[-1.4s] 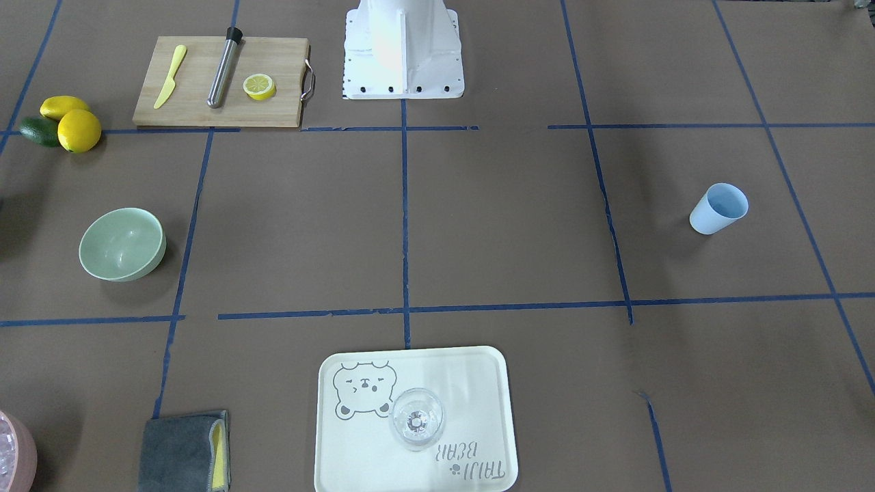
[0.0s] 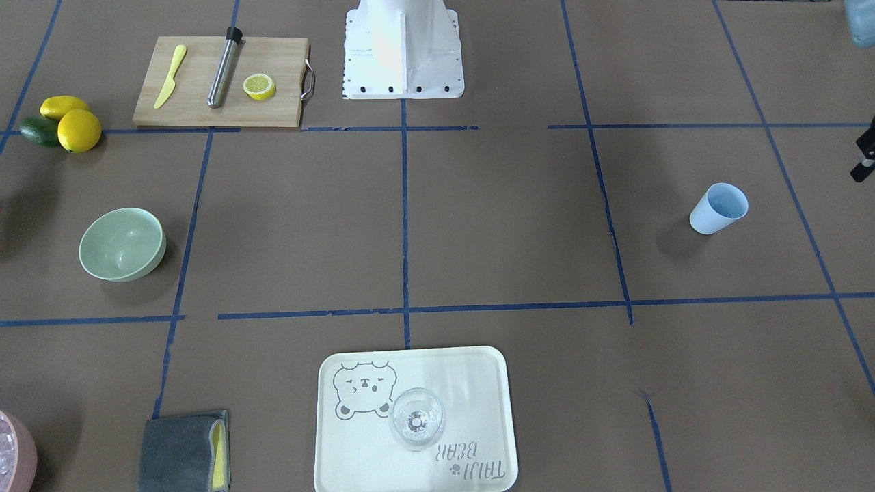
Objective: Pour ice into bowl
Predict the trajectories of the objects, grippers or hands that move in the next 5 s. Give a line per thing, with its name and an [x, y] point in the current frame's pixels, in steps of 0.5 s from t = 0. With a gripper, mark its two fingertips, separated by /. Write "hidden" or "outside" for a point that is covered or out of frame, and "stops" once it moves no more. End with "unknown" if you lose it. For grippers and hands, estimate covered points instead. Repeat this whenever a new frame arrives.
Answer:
light green bowl: [123, 245] [123, 245] [123, 245] [124, 244] [128, 239] [133, 235] [171, 227] [257, 214] [343, 201] [421, 195] [483, 200]
robot's left gripper: outside/[858, 178] [856, 161]/[799, 154] [832, 157]/[779, 152] [829, 156]/[776, 152] [815, 160]/[763, 156] [781, 165]/[731, 164] [776, 157]/[728, 155] [759, 153]/[714, 153] [735, 159]/[694, 162] [729, 177]/[687, 180] [737, 186]/[694, 191]
robot's right gripper: outside outside [77, 244]/[28, 246] [116, 239]/[69, 240] [117, 240]/[80, 240] [102, 241]/[100, 241] [116, 233]/[114, 233] [180, 232]/[178, 232] [289, 213]/[287, 213] [400, 189]/[397, 188] [459, 194]/[456, 194]

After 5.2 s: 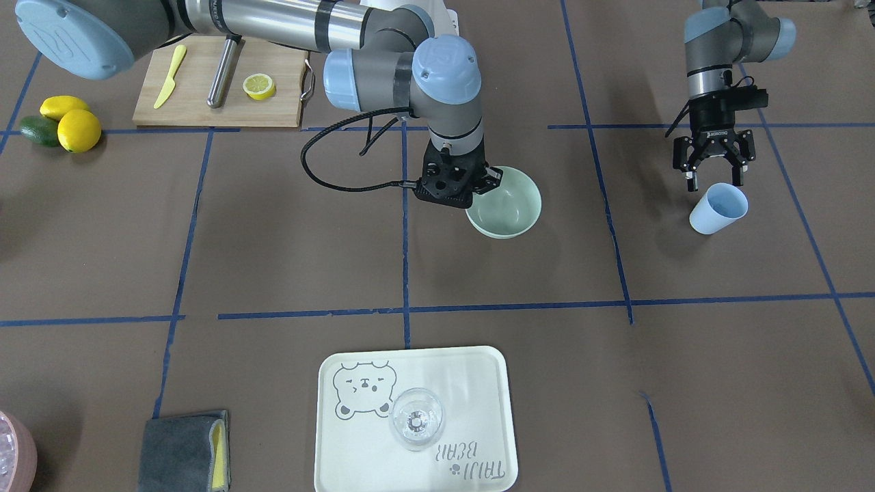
light green bowl: [503, 202] [505, 211] [506, 219] stops
light blue cup: [718, 209] [718, 209] [718, 209] [718, 209] [718, 209] [718, 209] [717, 209] [717, 209] [717, 209] [695, 208] [660, 206]
robot's left gripper: [737, 187]/[695, 192] [730, 192]/[688, 197] [722, 199]/[680, 204] [735, 201]/[691, 207] [743, 203]/[699, 210] [742, 212]/[699, 220] [747, 215]/[703, 224] [742, 218]/[703, 226] [737, 224]/[704, 230] [724, 216]/[686, 220] [682, 212]/[640, 213]
robot's right gripper: [467, 198]/[465, 197] [476, 213]/[474, 212] [479, 215]/[475, 214] [495, 219]/[462, 213] [503, 216]/[457, 208] [500, 215]/[454, 206] [448, 216]/[399, 208] [411, 223]/[360, 214] [392, 225]/[341, 217] [335, 213]/[283, 210] [304, 218]/[254, 217]

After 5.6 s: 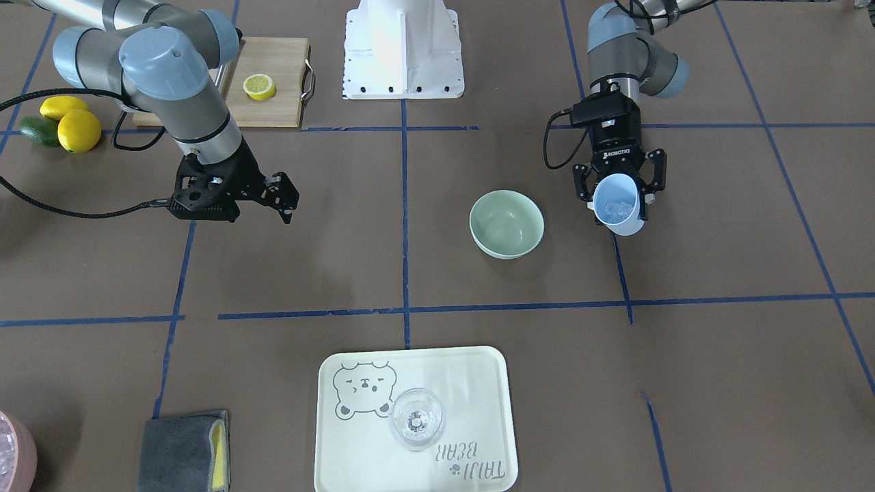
light blue cup: [619, 204] [574, 206] [562, 202] [557, 198] [562, 198] [566, 198] [569, 198] [569, 198] [567, 197] [581, 194] [604, 190]
clear ice cubes: [618, 209] hidden hidden hidden hidden [506, 228] stops
robot's left gripper: [643, 219]/[603, 224] [594, 220]/[562, 227] [567, 209]/[547, 217] [566, 206]/[558, 214] [568, 206]/[566, 213] [570, 207]/[569, 213] [572, 206]/[574, 212] [571, 204]/[574, 211] [576, 203]/[569, 213] [576, 202]/[553, 214] [581, 202]/[545, 212]
robot's right gripper: [287, 220]/[237, 219] [283, 221]/[233, 219] [275, 222]/[225, 219] [273, 223]/[224, 221] [278, 224]/[230, 223] [280, 224]/[231, 222] [281, 223]/[233, 221] [284, 222]/[236, 220] [300, 218]/[253, 215] [308, 214]/[261, 212] [311, 212]/[264, 210]

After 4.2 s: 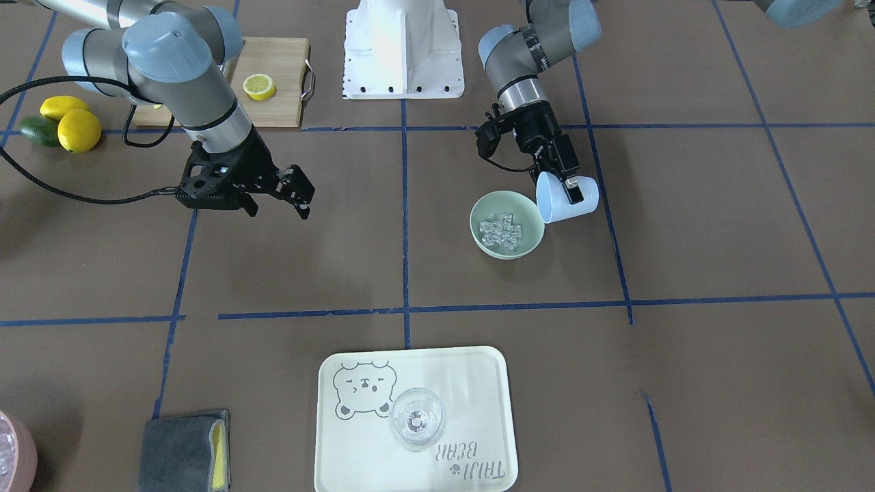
light blue cup: [566, 197] [590, 192] [613, 188] [638, 186] [668, 196] [699, 205] [718, 211] [723, 213] [720, 210] stops
robot's left gripper: [578, 203]/[566, 214] [572, 202]/[544, 214] [602, 202]/[564, 209] [664, 200]/[625, 205] [728, 211]/[689, 215] [732, 223]/[698, 224] [735, 228]/[703, 229] [737, 228]/[704, 229] [743, 216]/[698, 215] [742, 209]/[697, 208] [737, 198]/[691, 194]
robot's right gripper: [305, 216]/[257, 214] [309, 214]/[261, 212] [313, 211]/[266, 209] [337, 207]/[291, 205] [392, 210]/[346, 207] [430, 207]/[384, 204] [458, 201]/[412, 198] [466, 199]/[420, 196] [467, 194]/[422, 192] [466, 194]/[422, 192] [474, 198]/[429, 195]

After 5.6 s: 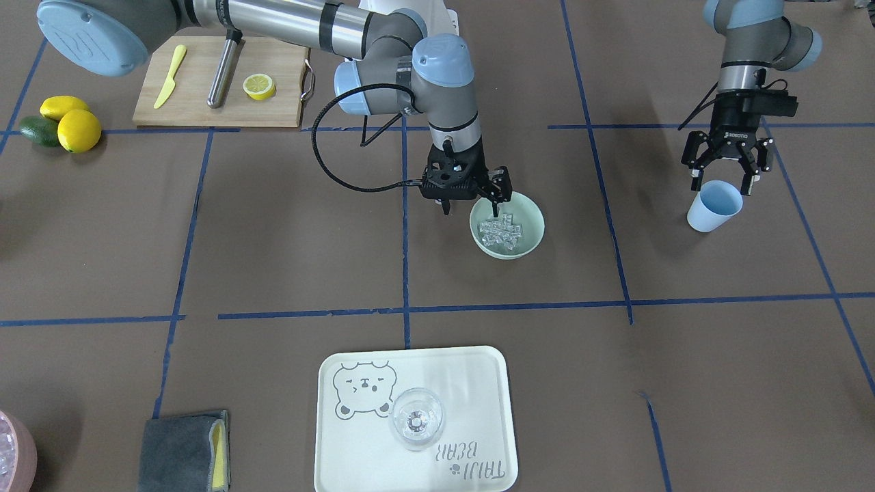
light green bowl: [507, 225] [507, 225] [513, 226] [520, 227] [477, 221] [407, 211] [337, 202] [233, 214] [125, 228] [100, 233] [84, 237]
clear ice cubes: [500, 231] [500, 231] [507, 231] [514, 232] [474, 227] [408, 219] [341, 210] [244, 221] [142, 235] [118, 239] [102, 242]
robot's left gripper: [743, 195]/[697, 191] [757, 190]/[708, 185] [777, 189]/[726, 183] [793, 194]/[742, 187] [821, 195]/[768, 186] outside/[834, 192] outside outside outside stops
robot's right gripper: [494, 215]/[449, 212] [502, 219]/[456, 217] [504, 224]/[460, 221] [493, 229]/[476, 228] [490, 224]/[488, 223] [441, 203]/[439, 203] [310, 206]/[307, 206] [176, 227]/[174, 227] [85, 236]/[82, 237] [57, 246]/[54, 247] [52, 237]/[35, 237]

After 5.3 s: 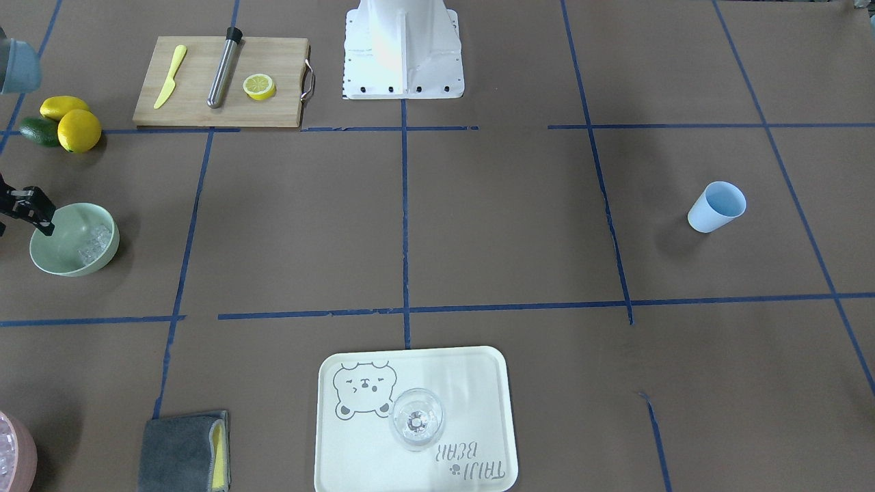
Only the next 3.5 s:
robot's right gripper: [48, 232]/[7, 233] outside outside outside outside outside outside outside

